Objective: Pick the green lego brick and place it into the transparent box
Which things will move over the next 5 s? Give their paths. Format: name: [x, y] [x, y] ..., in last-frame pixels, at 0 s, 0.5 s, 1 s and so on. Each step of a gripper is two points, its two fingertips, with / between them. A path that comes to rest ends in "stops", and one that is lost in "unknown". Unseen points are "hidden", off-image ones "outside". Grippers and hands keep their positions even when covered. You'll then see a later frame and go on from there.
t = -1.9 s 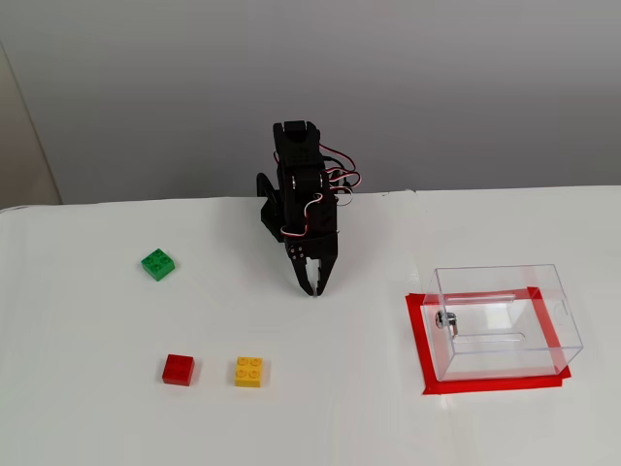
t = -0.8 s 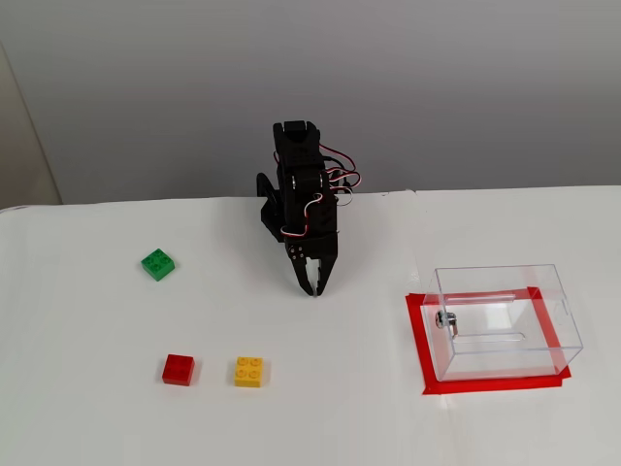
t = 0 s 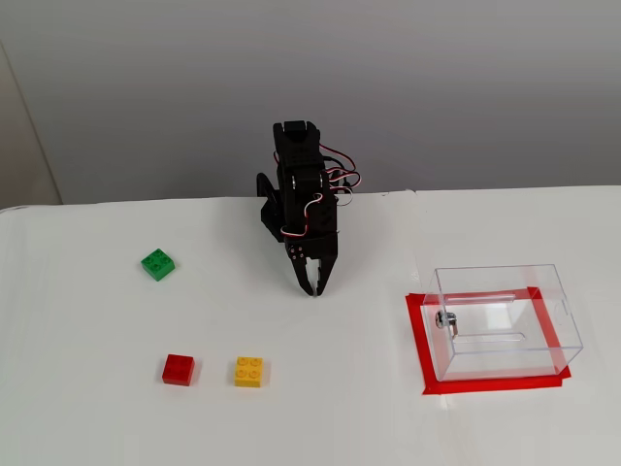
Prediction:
black robot gripper: [312, 295]/[319, 295] [312, 295]/[319, 295] [307, 300]/[314, 300] [275, 288]/[282, 291] [226, 267]/[232, 273] [205, 256]/[209, 261] [188, 248]/[193, 253] [177, 243]/[180, 249] [162, 240]/[177, 255] [147, 237]/[174, 262] [146, 249]/[172, 274]

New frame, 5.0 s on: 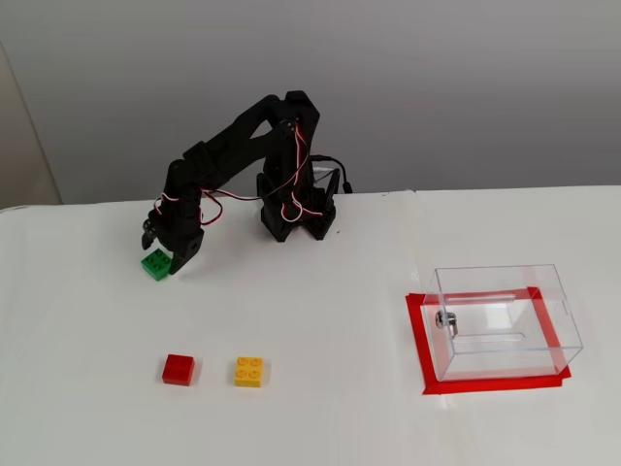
green lego brick: [158, 265] [158, 265] [159, 266] [158, 264] [165, 255] [220, 258] [298, 256] [377, 234] [427, 231] [461, 269] [494, 284]
black robot gripper: [146, 249]/[172, 274] [148, 252]/[176, 277] [151, 257]/[173, 277] [152, 256]/[170, 274] [158, 249]/[179, 268] [205, 254]/[235, 269] [278, 264]/[311, 264] [361, 249]/[386, 232] [413, 249]/[430, 227] [446, 286]/[461, 264] [481, 300]/[490, 279]

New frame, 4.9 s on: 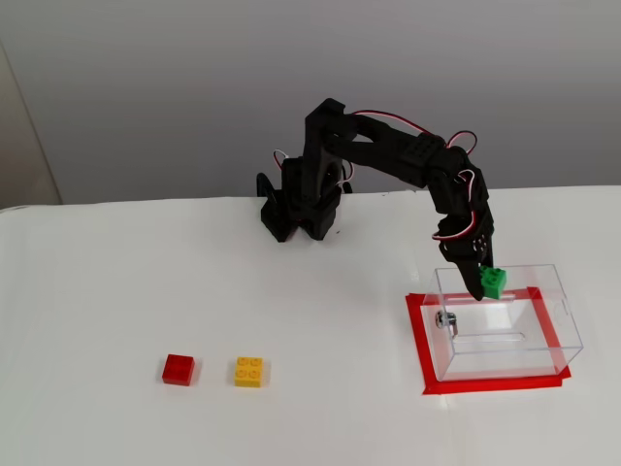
green lego brick: [493, 282] [500, 289] [491, 320] [485, 341] stops
black robot gripper: [479, 299]/[489, 278] [487, 306]/[496, 283] [487, 315]/[499, 285] [488, 314]/[499, 285] [461, 297]/[470, 277] [413, 274]/[421, 263] [366, 250]/[373, 248] [328, 251]/[335, 252] [310, 283]/[316, 285] [307, 299]/[315, 301] [308, 301]/[315, 302]

